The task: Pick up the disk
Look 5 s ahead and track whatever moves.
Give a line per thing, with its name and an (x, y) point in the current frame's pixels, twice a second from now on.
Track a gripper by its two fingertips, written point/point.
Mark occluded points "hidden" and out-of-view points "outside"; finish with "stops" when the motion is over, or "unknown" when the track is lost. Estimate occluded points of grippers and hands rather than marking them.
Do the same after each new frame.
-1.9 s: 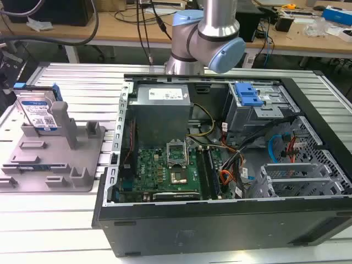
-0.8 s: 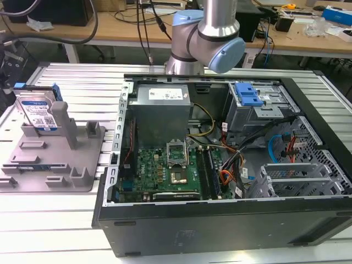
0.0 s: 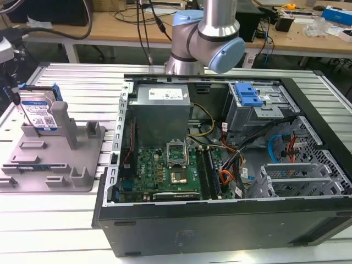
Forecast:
black two-finger gripper: (18, 104)/(0, 106) (20, 102)/(0, 105) (23, 101)/(0, 105) (25, 100)/(0, 104) (24, 99)/(0, 106) (24, 99)/(0, 109) (23, 98)/(0, 111) (22, 98)/(0, 113) (22, 98)/(3, 115) (25, 95)/(8, 113) (29, 90)/(13, 106)

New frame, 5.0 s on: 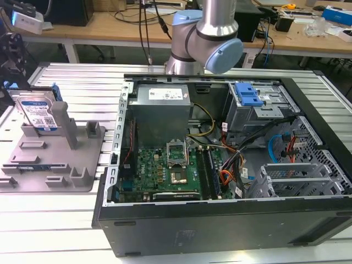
black two-finger gripper: (29, 90)/(13, 106) (33, 82)/(17, 98) (33, 77)/(19, 93) (31, 77)/(16, 93) (28, 76)/(14, 93) (25, 76)/(11, 93) (23, 76)/(10, 94) (24, 80)/(12, 96) (26, 83)/(14, 97) (27, 85)/(16, 98) (27, 87)/(18, 99)

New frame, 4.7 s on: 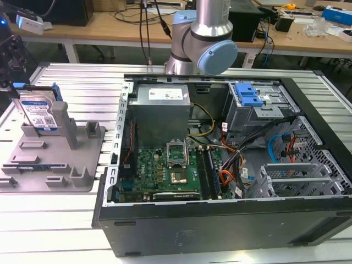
black two-finger gripper: (27, 86)/(17, 98) (27, 88)/(18, 100) (27, 90)/(20, 101) (27, 91)/(21, 102) (27, 93)/(23, 103) (27, 94)/(23, 104) stops

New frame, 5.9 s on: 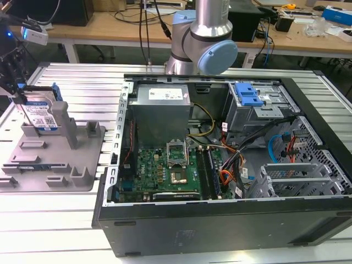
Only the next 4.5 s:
hard disk in blue caddy: (41, 110) (37, 101) (32, 91) (28, 81) (23, 72) (18, 61) (13, 49) (10, 40) (8, 36) (7, 32)

